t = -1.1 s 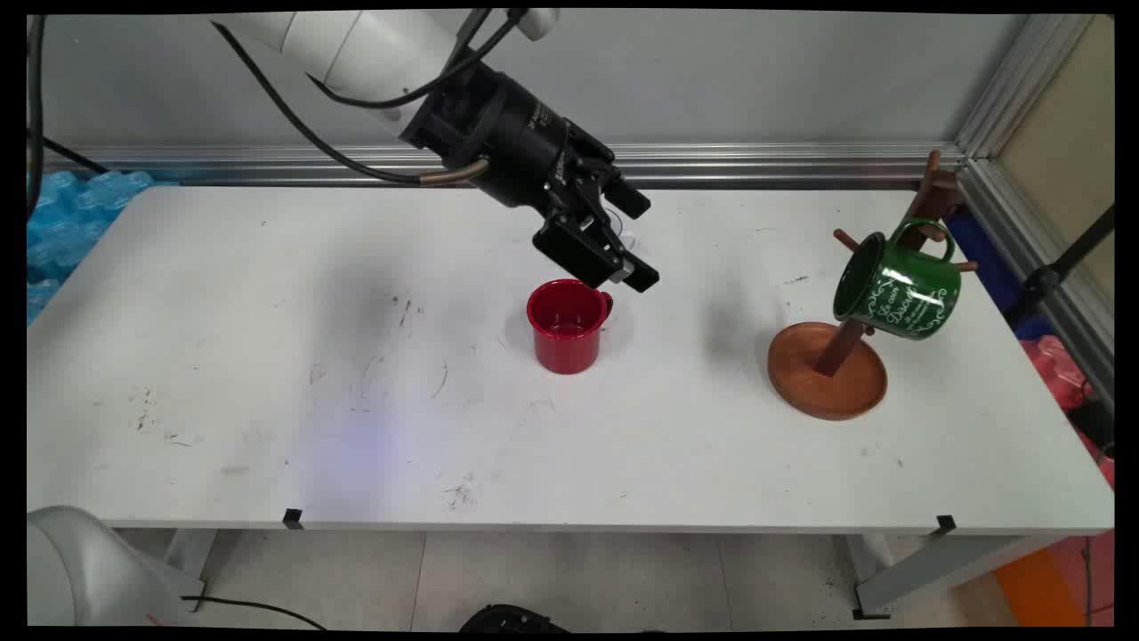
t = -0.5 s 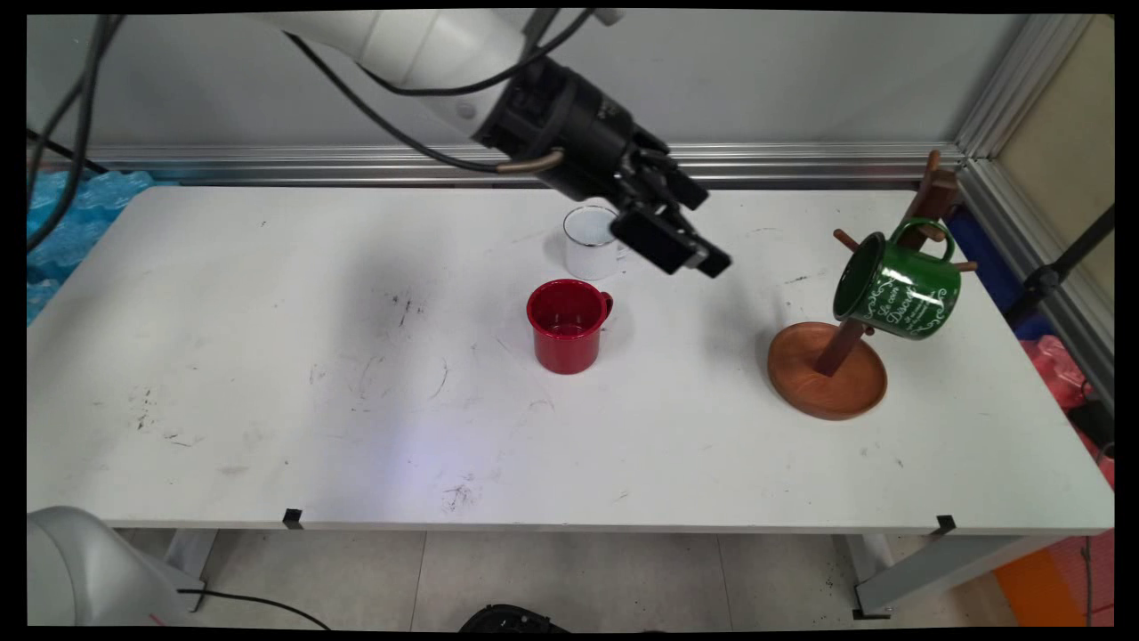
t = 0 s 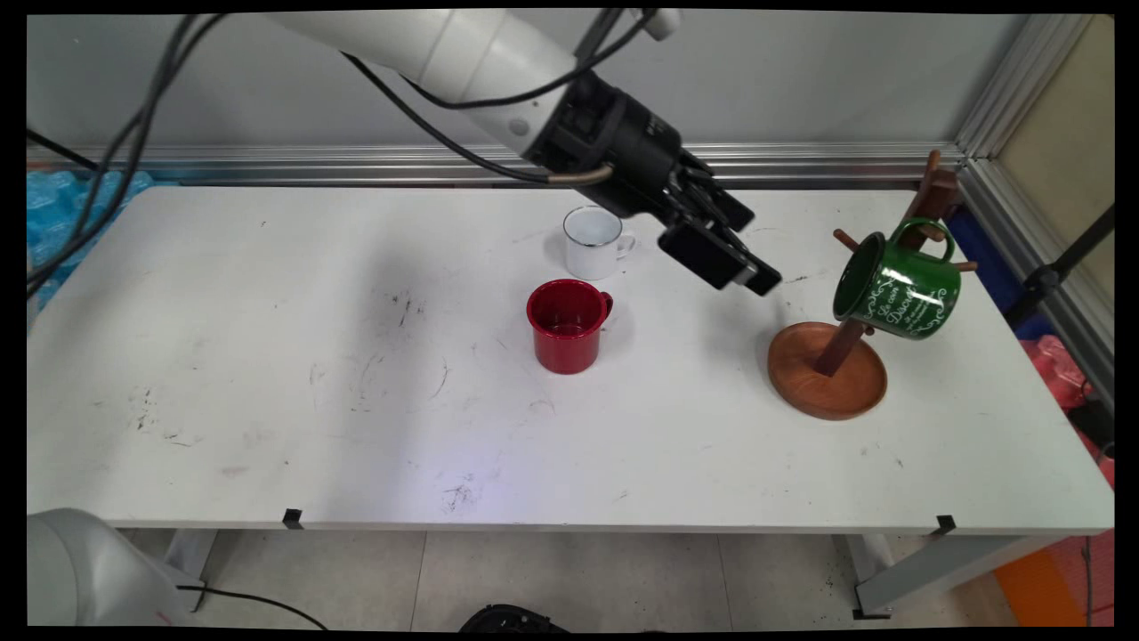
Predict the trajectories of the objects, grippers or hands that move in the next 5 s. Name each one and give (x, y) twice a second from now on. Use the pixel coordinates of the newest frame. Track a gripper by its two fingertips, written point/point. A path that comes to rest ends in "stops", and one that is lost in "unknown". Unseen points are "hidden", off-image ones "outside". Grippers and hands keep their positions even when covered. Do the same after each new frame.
green mug with white lettering: (899, 283) (899, 283) (899, 283) (899, 283) (899, 283) (899, 283) (903, 284) (910, 284) (920, 282) (926, 281) (896, 277)
black robot gripper: (772, 281)/(747, 221) (811, 316)/(786, 256) (845, 329)/(820, 271) (874, 329)/(848, 272) (893, 328)/(870, 273) (901, 324)/(881, 278) (902, 316)/(890, 291) (907, 313)/(900, 299) (914, 313)/(907, 299) (916, 313)/(909, 298) (882, 309)/(876, 295)

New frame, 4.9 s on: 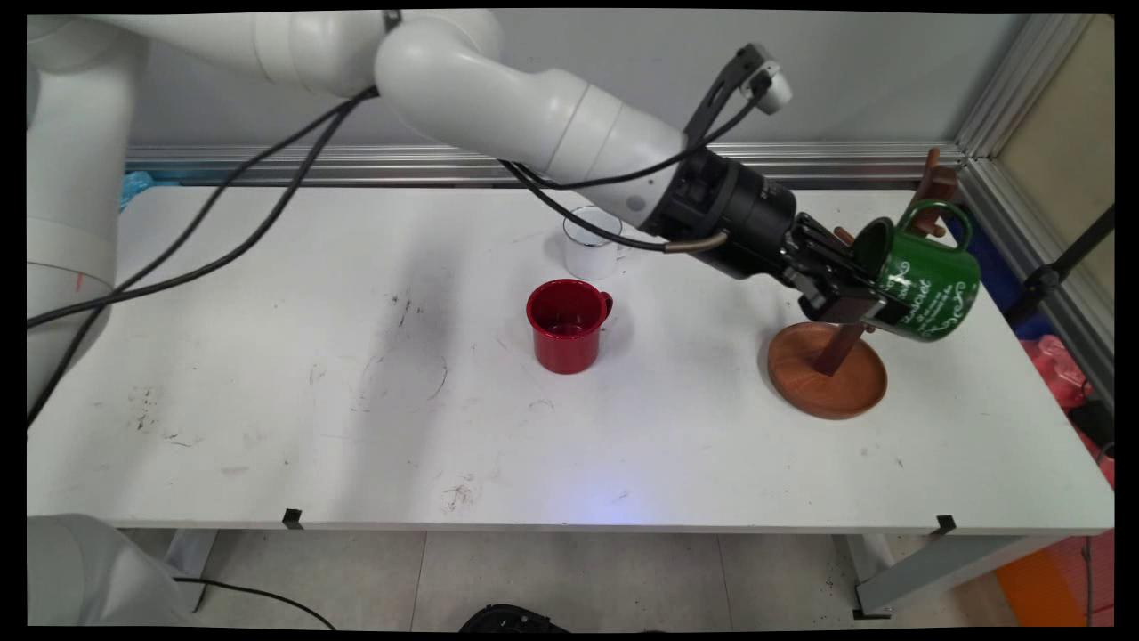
green mug with white lettering: (917, 278) (840, 274) (745, 288) (649, 303) (611, 334) (580, 364) (574, 378) (568, 392) (563, 404) (558, 412) (554, 419)
black robot gripper: (902, 310)/(895, 296) (827, 308)/(822, 294) (732, 321)/(729, 307) (635, 336)/(634, 321) (597, 366)/(599, 352) (566, 396)/(569, 382) (562, 410)/(565, 395) (558, 423)/(560, 409) (555, 434)/(556, 420) (552, 441)/(554, 427) (551, 448)/(552, 434)

